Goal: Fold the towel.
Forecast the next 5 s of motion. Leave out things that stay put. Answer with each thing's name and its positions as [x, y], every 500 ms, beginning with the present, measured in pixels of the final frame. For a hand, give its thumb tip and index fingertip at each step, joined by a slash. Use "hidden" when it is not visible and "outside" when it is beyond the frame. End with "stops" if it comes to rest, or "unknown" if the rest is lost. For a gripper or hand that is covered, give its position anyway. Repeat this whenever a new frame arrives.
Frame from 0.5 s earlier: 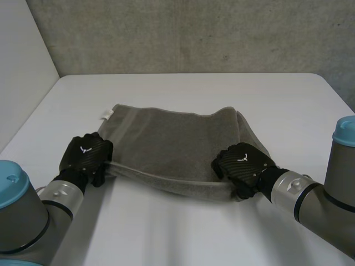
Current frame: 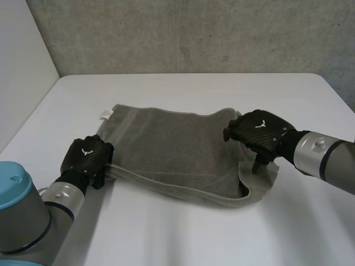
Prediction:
gray towel: [183, 154] [183, 154] [183, 154] [183, 154] [183, 155] [184, 156] [187, 160] [190, 163] [191, 166] [195, 167] [205, 166]
left black-gloved robot hand: [98, 186]/[109, 162] [98, 186]/[109, 162] [98, 186]/[109, 162] [94, 190]/[104, 168] [88, 196]/[99, 175] [85, 192]/[96, 173] [85, 176]/[95, 157] [84, 159]/[94, 141] [92, 150]/[102, 121] [103, 152]/[112, 105] [102, 154]/[105, 101]
right black-gloved robot hand: [256, 172]/[226, 139] [258, 174]/[234, 150] [260, 177]/[242, 162] [275, 170]/[260, 156] [292, 162]/[281, 145] [304, 154]/[294, 137] [306, 149]/[296, 133] [308, 143]/[299, 129] [305, 147]/[294, 123] [307, 161]/[295, 127] [330, 172]/[320, 151]

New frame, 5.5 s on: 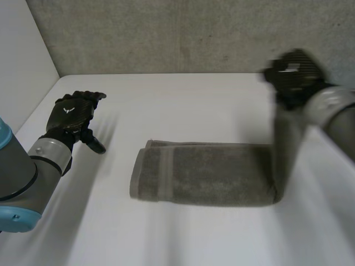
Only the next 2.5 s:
gray towel: [223, 168] [196, 173] [187, 176] [183, 178] [179, 179] [179, 179]
left black-gloved robot hand: [103, 151]/[105, 96] [108, 157]/[112, 103] [121, 157]/[126, 101] [135, 155]/[141, 97] [149, 157]/[155, 98] [155, 165]/[163, 108]
right black-gloved robot hand: [283, 105]/[273, 89] [235, 176]/[207, 144] [221, 183]/[193, 143] [214, 178]/[189, 132] [209, 172]/[187, 121] [211, 165]/[194, 115]

